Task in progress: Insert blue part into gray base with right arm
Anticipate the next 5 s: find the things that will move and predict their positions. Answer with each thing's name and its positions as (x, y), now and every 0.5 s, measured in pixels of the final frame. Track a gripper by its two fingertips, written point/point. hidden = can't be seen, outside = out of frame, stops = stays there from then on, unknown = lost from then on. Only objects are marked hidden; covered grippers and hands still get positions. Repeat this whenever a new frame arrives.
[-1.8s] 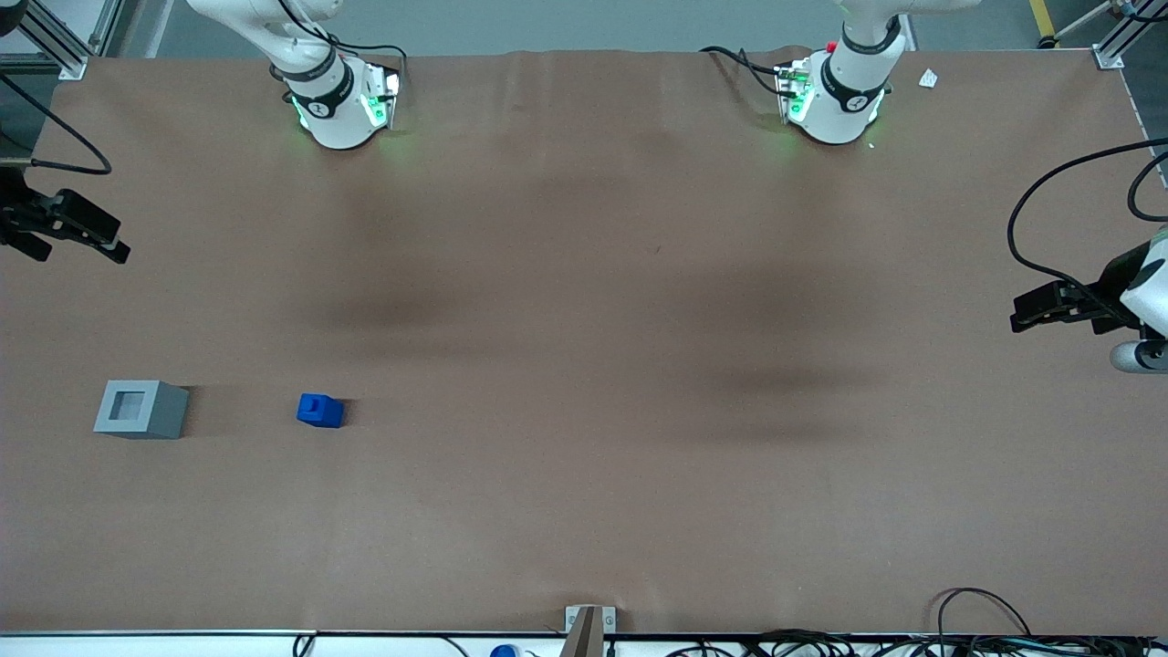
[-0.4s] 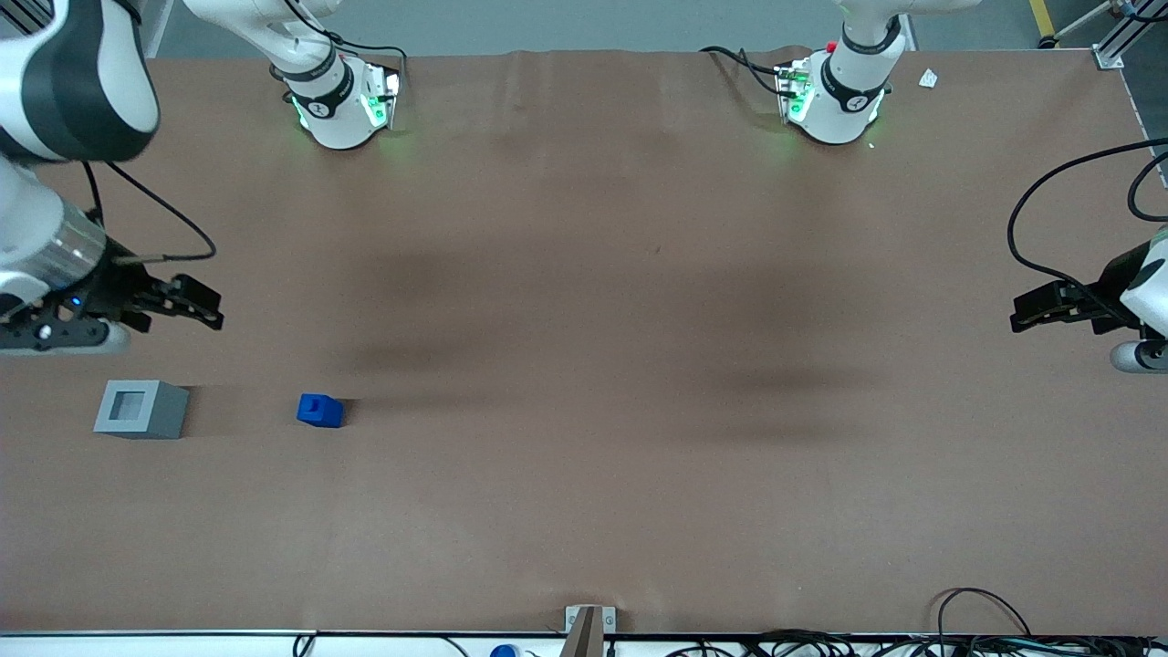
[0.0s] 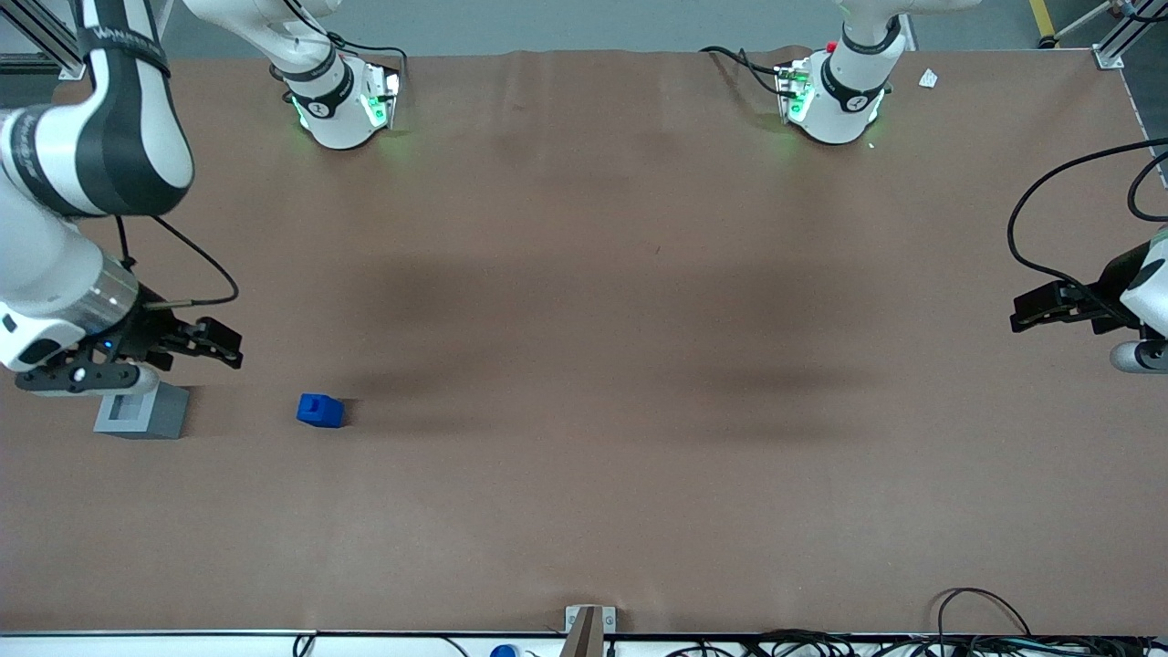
blue part: (321, 411) (321, 411) (321, 411) (321, 411) (321, 411) (320, 412) (302, 417) (235, 422) (164, 415) (111, 400) (102, 394)
gripper: (175, 366)/(238, 364) (227, 404)/(284, 402) (260, 413)/(312, 411) (286, 415)/(334, 415) (290, 412)/(335, 413) (303, 412)/(328, 412) (290, 420)/(316, 421) (209, 418)/(236, 422) (134, 412)/(162, 416) (90, 400)/(120, 401) (76, 394)/(107, 394)

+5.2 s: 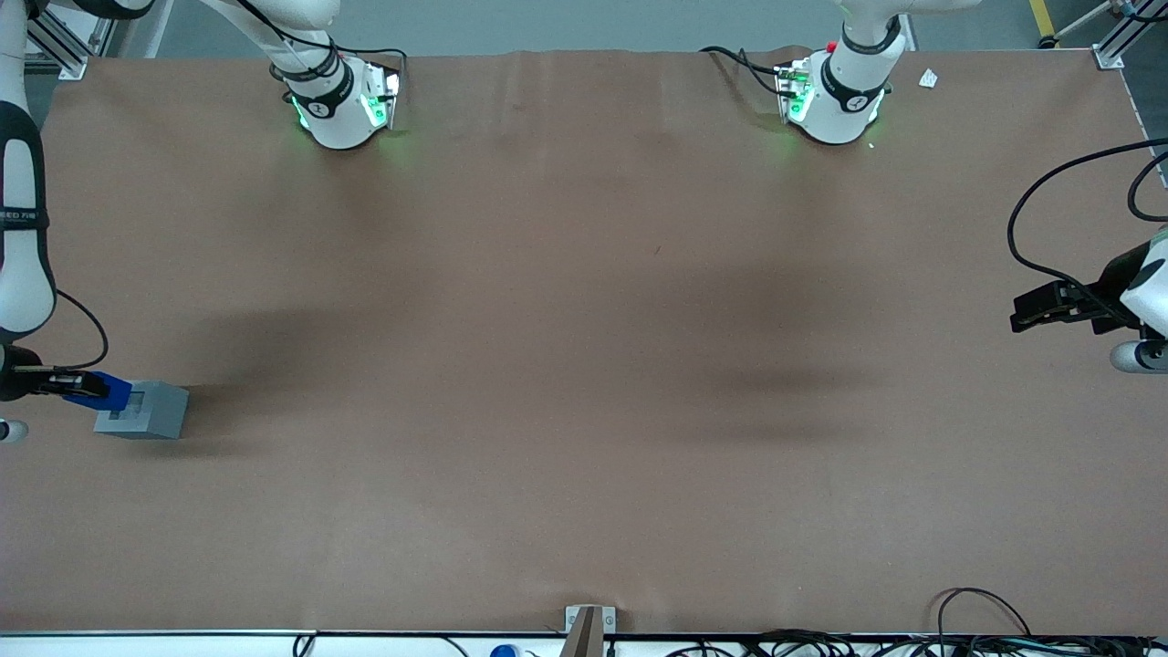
gripper: (78, 392)/(108, 393) (81, 391)/(111, 392) (92, 392)/(120, 393) (93, 393)/(121, 394) (95, 395)/(122, 396) (97, 397)/(124, 398) (95, 398)/(122, 398) (91, 397)/(118, 398) (92, 398)/(119, 399) (92, 398)/(119, 399) (99, 406)/(126, 406)

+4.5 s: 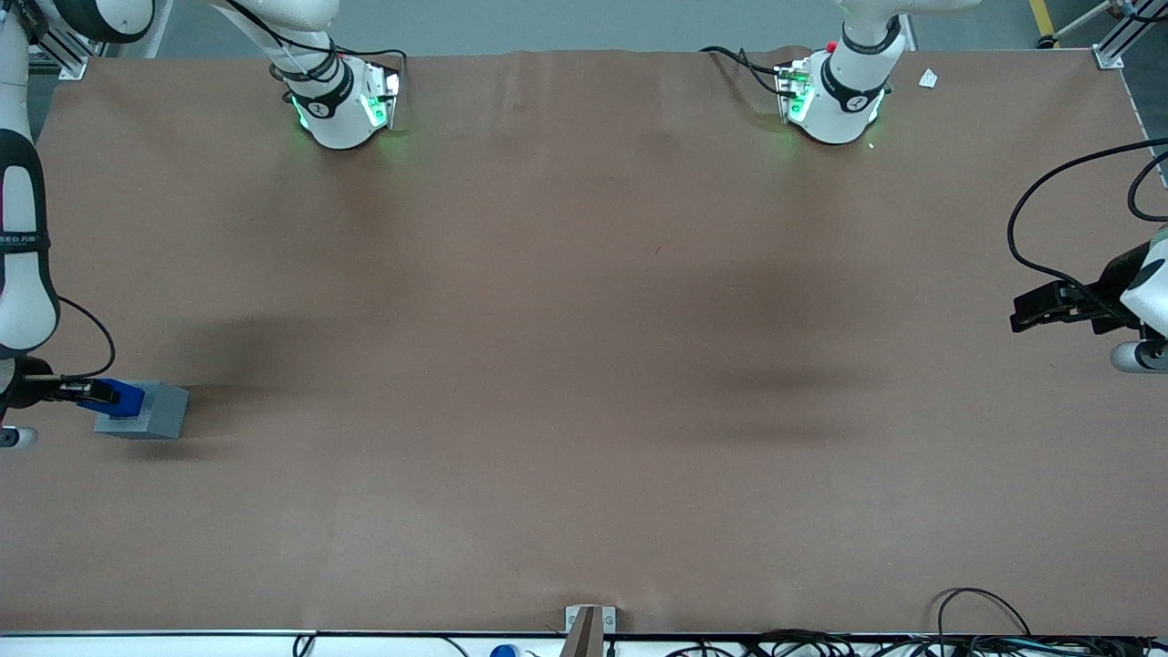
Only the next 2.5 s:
gripper: (92, 398)/(119, 399) (100, 406)/(126, 407) (95, 406)/(131, 407) (58, 415)/(114, 413) (48, 382)/(115, 376) (68, 318)/(135, 314)

